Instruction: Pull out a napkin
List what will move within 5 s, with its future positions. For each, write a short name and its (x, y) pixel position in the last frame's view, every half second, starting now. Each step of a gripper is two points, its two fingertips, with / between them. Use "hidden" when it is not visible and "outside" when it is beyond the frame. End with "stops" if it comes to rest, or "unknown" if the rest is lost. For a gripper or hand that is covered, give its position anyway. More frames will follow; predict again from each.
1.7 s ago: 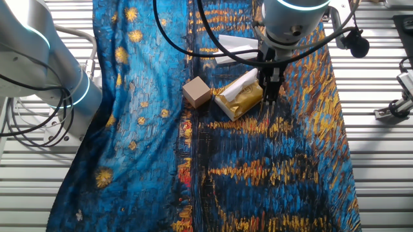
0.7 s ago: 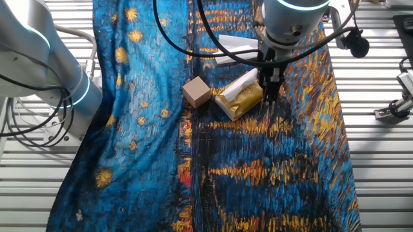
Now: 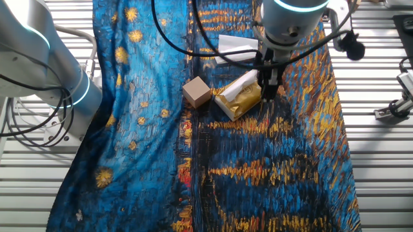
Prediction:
gripper: (263, 71)/(263, 98) (262, 81)/(263, 91) (262, 86)/(262, 86) (262, 86)/(262, 86) (262, 86)/(262, 86) (261, 86)/(261, 86) (262, 85)/(262, 85) (258, 75)/(258, 75) (249, 66)/(249, 66) (248, 62)/(248, 62) (248, 61)/(249, 62)

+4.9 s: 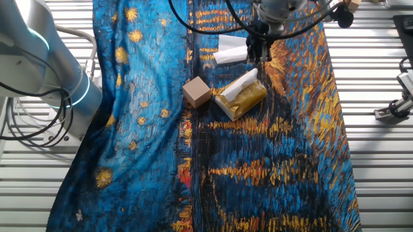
gripper: (249, 61)/(249, 62) (249, 57)/(250, 64) (248, 53)/(252, 70) (246, 51)/(255, 76) (244, 55)/(256, 76) (236, 57)/(250, 75) (231, 63)/(243, 73) (229, 70)/(240, 76) (228, 75)/(237, 79) (230, 78)/(234, 79) (232, 78)/(236, 80)

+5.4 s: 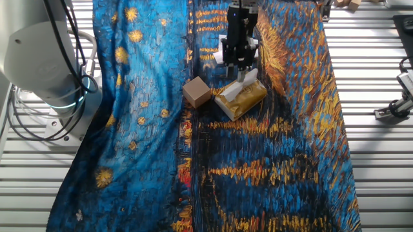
white paper napkin: (239, 86) (239, 86) (239, 86) (239, 86) (239, 86) (238, 86) (239, 82) (239, 77) (239, 73) (236, 56) (233, 40)
gripper: (231, 78)/(240, 81) (235, 81)/(240, 82) (235, 81)/(243, 83) (237, 80)/(246, 84) (241, 83)/(242, 83) (241, 81)/(241, 81) (241, 74)/(241, 74) (239, 64)/(239, 64) (235, 52)/(235, 52) (233, 40)/(233, 40) (229, 20)/(229, 20)

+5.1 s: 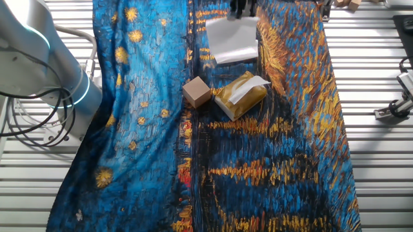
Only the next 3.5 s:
white paper napkin: (232, 37) (234, 34) (236, 34) (235, 34) (230, 50) (223, 71) stops
gripper: (229, 18)/(229, 18) (232, 17)/(232, 17) (233, 17)/(233, 17) (234, 17)/(234, 17) (234, 14)/(233, 19) (234, 5)/(231, 28) (234, 5)/(231, 39) (232, 11)/(232, 35)

